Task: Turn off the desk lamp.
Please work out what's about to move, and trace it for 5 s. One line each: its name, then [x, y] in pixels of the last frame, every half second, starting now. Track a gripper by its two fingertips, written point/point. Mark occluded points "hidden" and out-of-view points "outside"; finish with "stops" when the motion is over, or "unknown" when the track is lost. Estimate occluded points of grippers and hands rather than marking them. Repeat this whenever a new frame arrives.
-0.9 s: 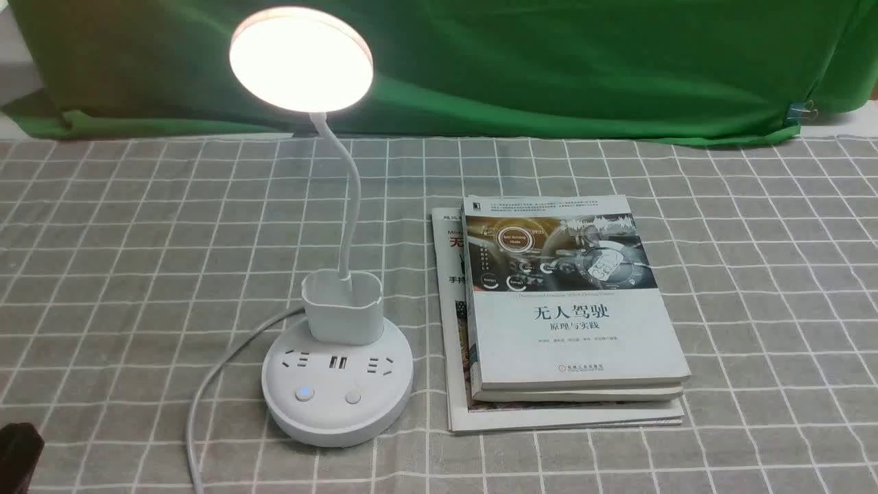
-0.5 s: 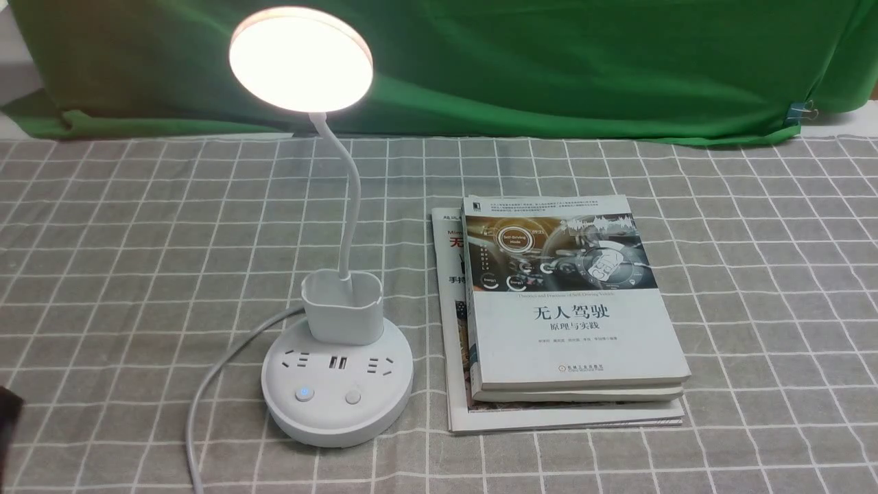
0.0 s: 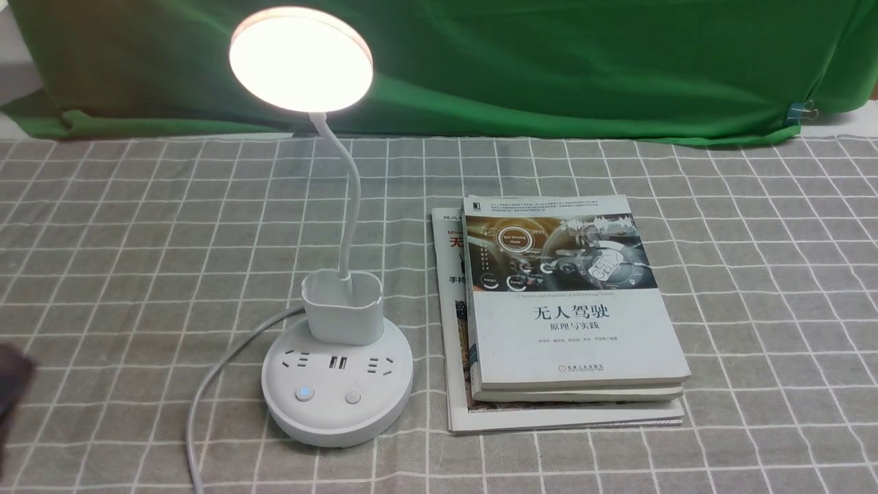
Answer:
robot's left gripper: [21, 363]/[21, 363] [158, 414]/[158, 414] [308, 398]/[308, 398] [349, 398]/[349, 398] [362, 396]/[362, 396] [356, 385]/[356, 385] [285, 367]/[285, 367] [233, 369]/[233, 369] [33, 357]/[33, 357] outside [13, 438]/[13, 438]

